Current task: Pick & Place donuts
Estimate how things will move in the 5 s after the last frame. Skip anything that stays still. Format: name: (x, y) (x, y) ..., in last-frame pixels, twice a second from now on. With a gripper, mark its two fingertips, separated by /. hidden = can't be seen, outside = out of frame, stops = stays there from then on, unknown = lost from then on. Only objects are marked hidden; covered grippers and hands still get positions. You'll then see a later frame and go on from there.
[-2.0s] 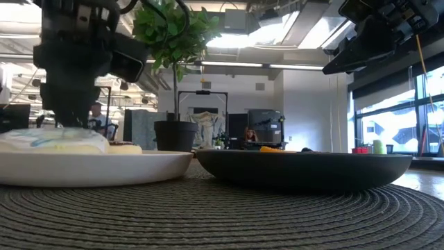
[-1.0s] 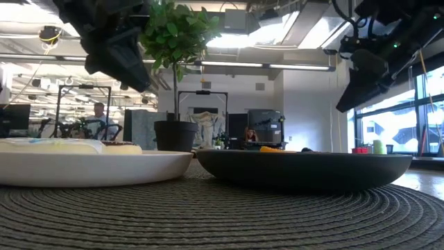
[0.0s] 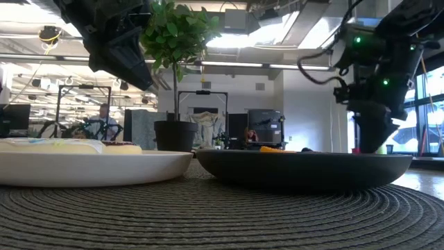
green-iced donut: hidden hidden (300, 117) (258, 96) (225, 106) (221, 104) (218, 103) (214, 101) (219, 98) (187, 73) (162, 115)
robot's left gripper: (147, 88)/(151, 84) (151, 85)/(155, 81) (169, 78)/(174, 74) (194, 68)/(199, 64) (202, 89)/(207, 87) (201, 94)/(207, 92) (199, 96)/(204, 94) (202, 95)/(202, 95) (203, 93)/(203, 93) (171, 72)/(171, 72) (149, 102)/(149, 102)
robot's right gripper: (362, 155)/(368, 154) (366, 157)/(367, 156) (302, 111)/(302, 111) (260, 89)/(260, 90) (230, 98)/(230, 98) (224, 95)/(225, 95) (220, 90)/(220, 90) (218, 90)/(219, 90) (222, 78)/(224, 79) (278, 48)/(277, 53) (279, 51)/(278, 56)

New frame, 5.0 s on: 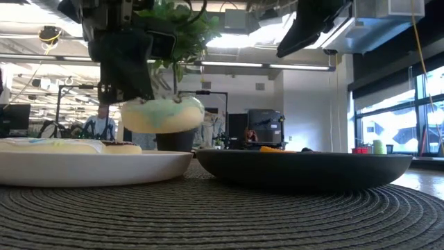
white-iced donut: (46, 152) (46, 152) (44, 152) (37, 152) (35, 152) stops
green-iced donut: (162, 115) (154, 122) (145, 142) (138, 147) (135, 147) (133, 148) stops
robot's left gripper: (149, 102)/(149, 102) (143, 110)/(143, 110) (131, 135)/(132, 134) (129, 138)/(130, 136) (128, 140)/(129, 137) (123, 141)/(125, 135) (129, 117)/(133, 107) (124, 128)/(133, 127) (119, 144)/(127, 145) (116, 154)/(121, 155) (115, 154)/(121, 156)
robot's right gripper: (279, 51)/(278, 56) (279, 62)/(278, 66) (279, 64)/(278, 68) (279, 64)/(278, 68) (279, 64)/(279, 68) (280, 66)/(280, 69) stops

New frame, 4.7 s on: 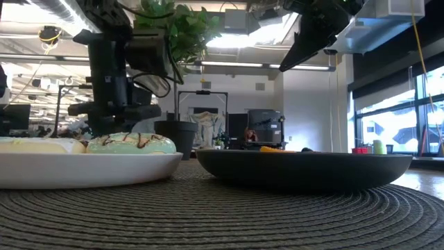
small purple-iced donut: hidden hidden hidden (185, 136) (205, 117) (218, 105) (218, 105) (218, 106) stops
robot's left gripper: (115, 154)/(121, 156) (114, 154)/(122, 156) (119, 155)/(125, 156) (146, 150)/(146, 150) (215, 104)/(215, 104) stops
robot's right gripper: (282, 67)/(281, 70) (283, 68)/(281, 70) (283, 68)/(281, 70) (280, 65)/(278, 68) (249, 72)/(248, 73) (226, 88)/(228, 84) (221, 88)/(225, 87) (221, 97)/(224, 96) (222, 98)/(224, 97) stops

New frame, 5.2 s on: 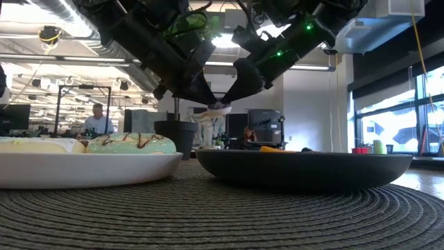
small purple-iced donut: (220, 109) (230, 112) (273, 100) (272, 133) (271, 145) (272, 148) (272, 152) (273, 153) hidden hidden hidden
robot's left gripper: (213, 103)/(215, 102) (210, 90)/(216, 86) (204, 84)/(210, 81) (207, 84)/(212, 79) (207, 84)/(212, 79) (208, 84)/(212, 79) (208, 84)/(212, 79) (208, 84)/(212, 79) (208, 84)/(212, 79) (208, 84)/(212, 79) (149, 116)/(153, 111)
robot's right gripper: (225, 100)/(225, 100) (235, 103)/(235, 103) (280, 81)/(280, 81) (269, 125)/(269, 125) (271, 140)/(270, 140) (273, 139)/(268, 141) (275, 139)/(267, 142) (277, 142)/(266, 142) (279, 161)/(268, 159) (278, 140)/(267, 140) (322, 102)/(311, 105)

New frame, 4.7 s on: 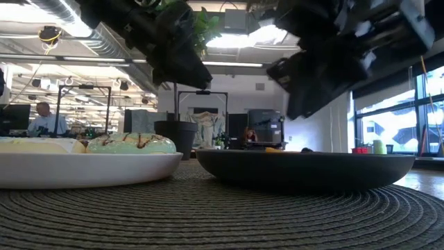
small brown-iced donut: hidden hidden hidden hidden hidden hidden hidden hidden hidden (161, 89) (206, 80)
robot's left gripper: (206, 87)/(210, 81) (98, 115)/(103, 112) (30, 120)/(35, 119) outside outside outside outside outside (55, 134)/(56, 134) (179, 80)/(180, 79) (205, 85)/(205, 84)
robot's right gripper: (299, 118)/(287, 119) (312, 91)/(304, 94) (293, 88)/(284, 93) (279, 93)/(273, 97) (296, 70)/(292, 74) (305, 70)/(299, 74) (305, 71)/(300, 75) (302, 73)/(297, 77) (293, 59)/(288, 62) (267, 26)/(263, 29) (229, 47)/(228, 46)

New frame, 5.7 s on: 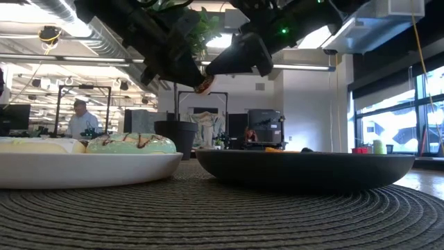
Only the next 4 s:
small brown-iced donut: (205, 83) (206, 84) (206, 84) (207, 85) (209, 86) (211, 88) (213, 89) (250, 84) (287, 78)
robot's left gripper: (204, 86)/(205, 86) (204, 86)/(205, 85) (204, 86)/(205, 85) (204, 86)/(205, 85) (204, 86)/(206, 85) (203, 85)/(207, 82) (201, 80)/(208, 74) (198, 76)/(205, 71) (197, 78)/(203, 73)
robot's right gripper: (208, 73)/(209, 70) (207, 75)/(210, 70) (208, 74)/(209, 71) (210, 75)/(212, 73) (211, 75)/(211, 74) (212, 75)/(213, 74) (216, 80)/(216, 80) (240, 87)/(239, 87) (291, 69)/(289, 70)

